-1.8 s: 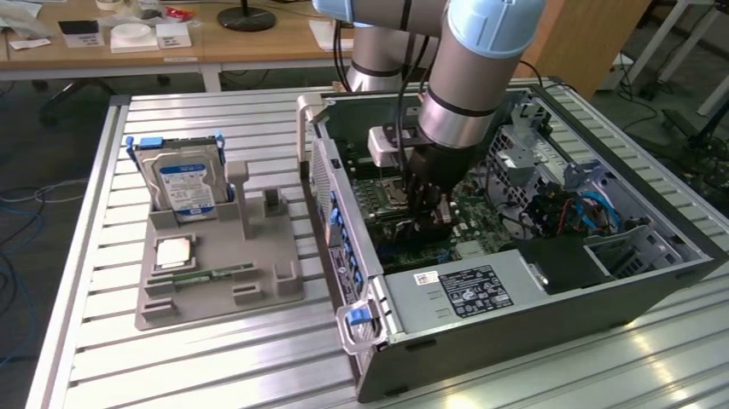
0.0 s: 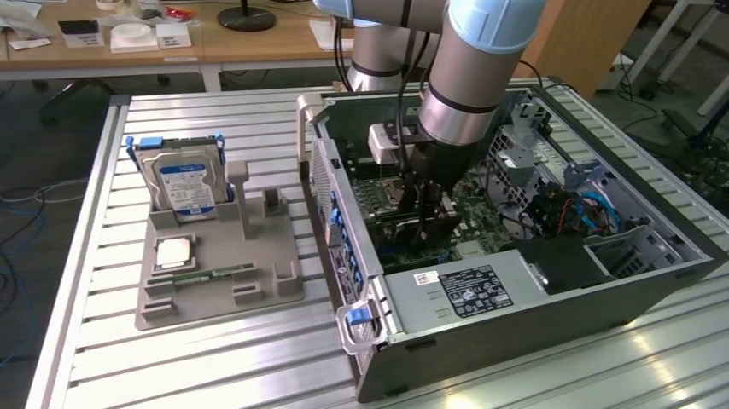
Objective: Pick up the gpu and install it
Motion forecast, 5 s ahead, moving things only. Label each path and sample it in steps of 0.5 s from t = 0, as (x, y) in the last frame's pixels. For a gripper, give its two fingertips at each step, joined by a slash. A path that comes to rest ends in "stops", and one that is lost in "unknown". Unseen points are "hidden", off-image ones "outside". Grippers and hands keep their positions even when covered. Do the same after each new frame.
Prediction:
gripper: (406, 210)/(419, 241) (408, 204)/(421, 236) (410, 197)/(423, 229) (412, 188)/(426, 220) (414, 180)/(429, 213) (416, 174)/(431, 207) (416, 172)/(431, 205) (416, 172)/(431, 205) (416, 172)/(431, 205) (417, 177)/(429, 203) (419, 183)/(426, 198)

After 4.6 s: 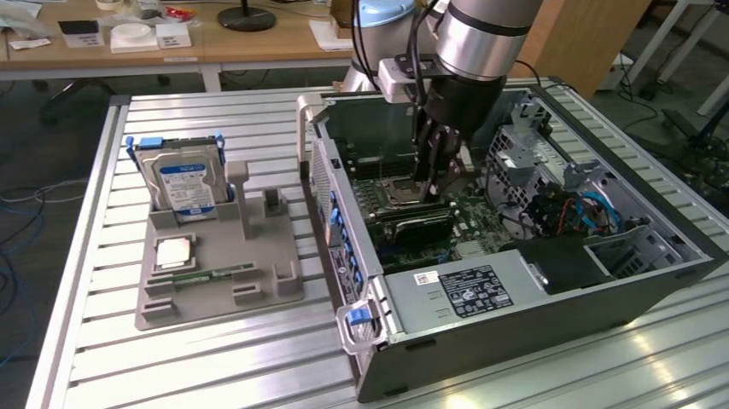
gripper: (418, 179)/(428, 201) (420, 184)/(426, 197) (422, 190)/(423, 191) (422, 190)/(423, 191) (423, 190)/(423, 191) (423, 193)/(423, 194) (422, 198)/(422, 198) (421, 199)/(422, 199) (421, 200)/(421, 200) (420, 203)/(420, 204) (418, 207)/(418, 207)

